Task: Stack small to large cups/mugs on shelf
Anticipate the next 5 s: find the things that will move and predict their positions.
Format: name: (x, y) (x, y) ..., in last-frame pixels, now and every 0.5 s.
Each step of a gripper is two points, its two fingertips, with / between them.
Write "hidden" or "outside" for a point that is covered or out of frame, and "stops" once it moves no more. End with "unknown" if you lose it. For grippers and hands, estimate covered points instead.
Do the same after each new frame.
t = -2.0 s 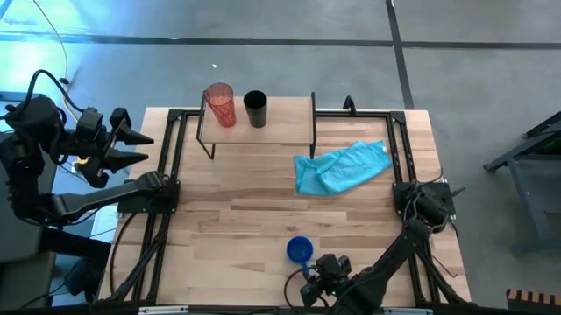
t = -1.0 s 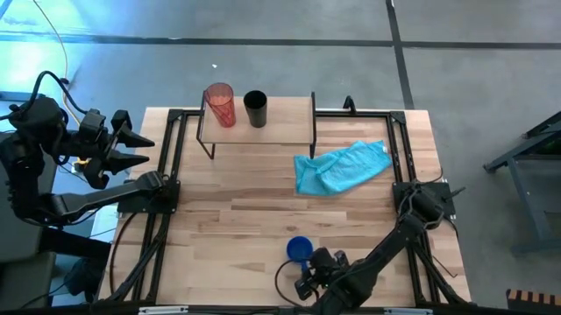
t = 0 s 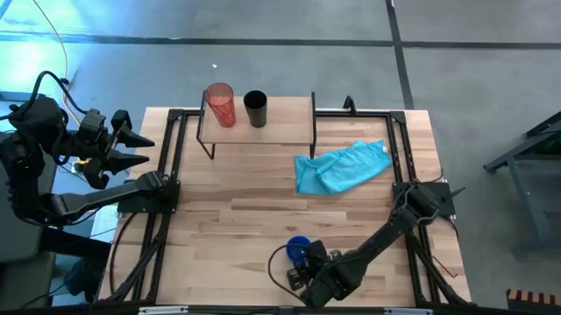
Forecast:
blue mug: (300, 252) (299, 251) (298, 250) (297, 248) (294, 243) (288, 220) (281, 191) (288, 155) (298, 122) (297, 103) (293, 104)
robot's right gripper: (298, 267)/(307, 263) (299, 266)/(308, 262) (300, 264)/(309, 260) (304, 262)/(305, 261) (300, 257)/(300, 257) (291, 239)/(291, 239) (284, 206)/(284, 206) (292, 170)/(292, 170) (302, 137)/(302, 137) (300, 118)/(300, 118) (295, 116)/(295, 116)

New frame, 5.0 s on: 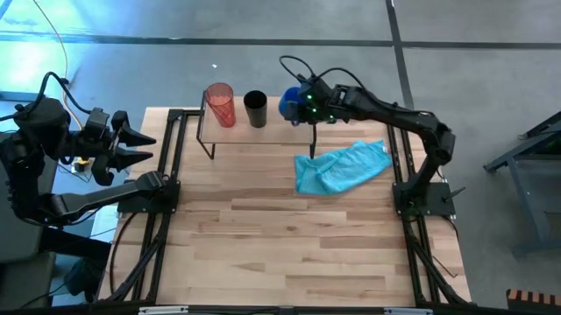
blue mug: (293, 104) (292, 107) (291, 111) (287, 112) (287, 113) (288, 114) (292, 116) (290, 115) (289, 115) (287, 114) (284, 113)
robot's right gripper: (295, 116)/(295, 116) (295, 121)/(295, 121) (294, 121)/(294, 121) (290, 123)/(290, 123) (290, 124)/(290, 124) (291, 126)/(291, 126) (294, 126)/(294, 126) (291, 124)/(295, 125) (290, 123)/(293, 123) (286, 124)/(289, 124) (285, 124)/(288, 124)

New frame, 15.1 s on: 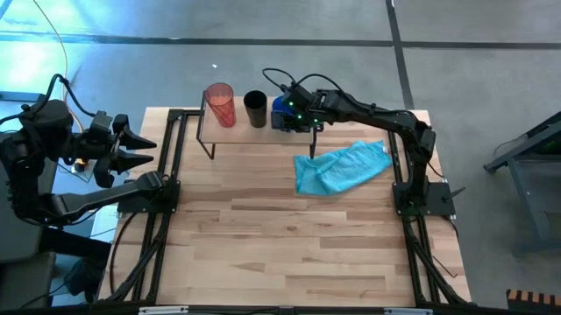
robot's right gripper: (280, 127)/(289, 128) (282, 127)/(288, 127) (283, 127)/(287, 128) (284, 127)/(286, 127) (284, 133)/(287, 133) (287, 127)/(290, 127) (293, 129)/(295, 128) stops

